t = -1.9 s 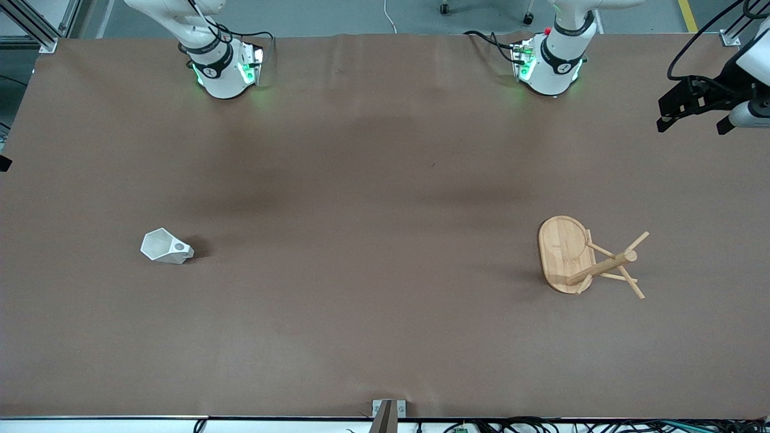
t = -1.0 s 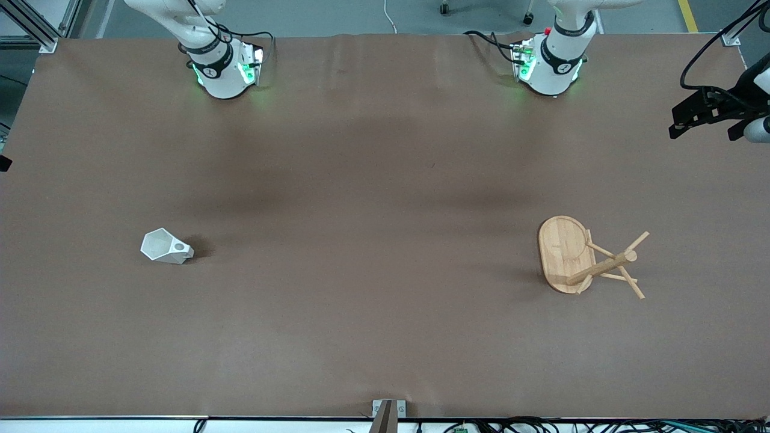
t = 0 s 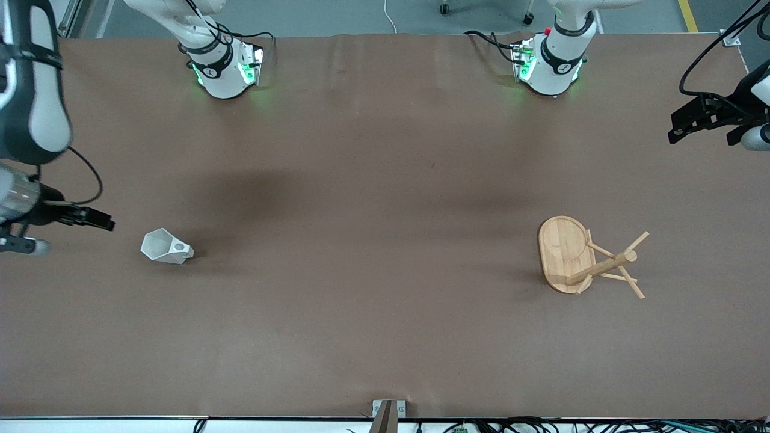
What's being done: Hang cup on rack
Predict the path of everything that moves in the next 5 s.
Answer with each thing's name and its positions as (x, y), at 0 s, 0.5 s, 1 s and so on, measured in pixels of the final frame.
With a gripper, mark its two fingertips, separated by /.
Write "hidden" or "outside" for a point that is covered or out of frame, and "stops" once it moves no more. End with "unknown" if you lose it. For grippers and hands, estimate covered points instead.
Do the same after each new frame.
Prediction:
white faceted cup: (166, 247) (166, 247) (166, 247) (166, 247) (163, 248) (176, 244) (233, 225) (302, 188) (336, 160) (339, 153) (341, 148)
robot's left gripper: (672, 139)/(727, 140) (668, 139)/(723, 141) (663, 140)/(718, 142) (661, 141)/(716, 143) (635, 137)/(690, 144) (547, 115)/(596, 135) (453, 95)/(487, 130) (379, 84)/(403, 124) (353, 93)/(372, 133) (347, 114)/(365, 154) (345, 124)/(361, 161)
robot's right gripper: (73, 221)/(110, 226) (116, 240)/(149, 242) (134, 244)/(161, 245) (145, 247)/(156, 247) (147, 249)/(148, 249) (161, 247)/(162, 247) (223, 229)/(224, 229) (298, 192)/(299, 192) (332, 166)/(332, 165) (335, 160)/(335, 159) (338, 151)/(338, 150)

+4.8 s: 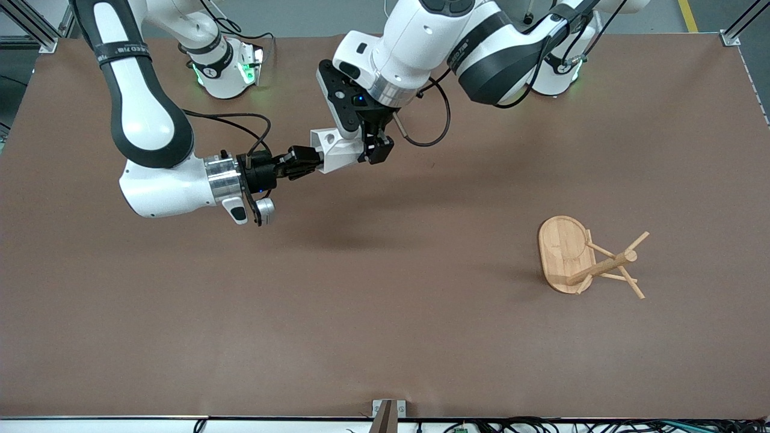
white faceted cup: (340, 148) (341, 147) (342, 147) (349, 152) (365, 166) (428, 203) (489, 231) (513, 237) (537, 242) (560, 248) (572, 250)
robot's left gripper: (344, 121)/(361, 159) (346, 130)/(359, 159) (346, 130)/(359, 159) (353, 130)/(366, 159) (369, 147)/(390, 172) (425, 175)/(457, 187) (479, 207)/(511, 216) (531, 218)/(561, 228) (544, 224)/(573, 234) (552, 228)/(580, 237) (563, 230)/(592, 238)
robot's right gripper: (337, 154)/(337, 154) (337, 152)/(337, 151) (336, 148)/(337, 146) (297, 165)/(304, 153) (200, 198)/(215, 188) (75, 216)/(114, 215) (2, 169)/(50, 173) outside/(21, 138) stops

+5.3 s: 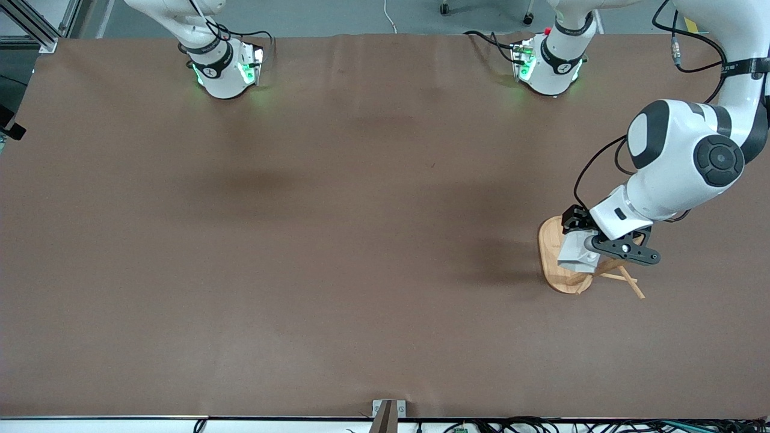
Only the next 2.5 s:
white faceted cup: (579, 251) (585, 258) (590, 263) stops
robot's left gripper: (567, 231)/(596, 239) (568, 235)/(605, 245) (595, 219)/(639, 226) (635, 177)/(686, 183) (656, 135)/(710, 139) unknown

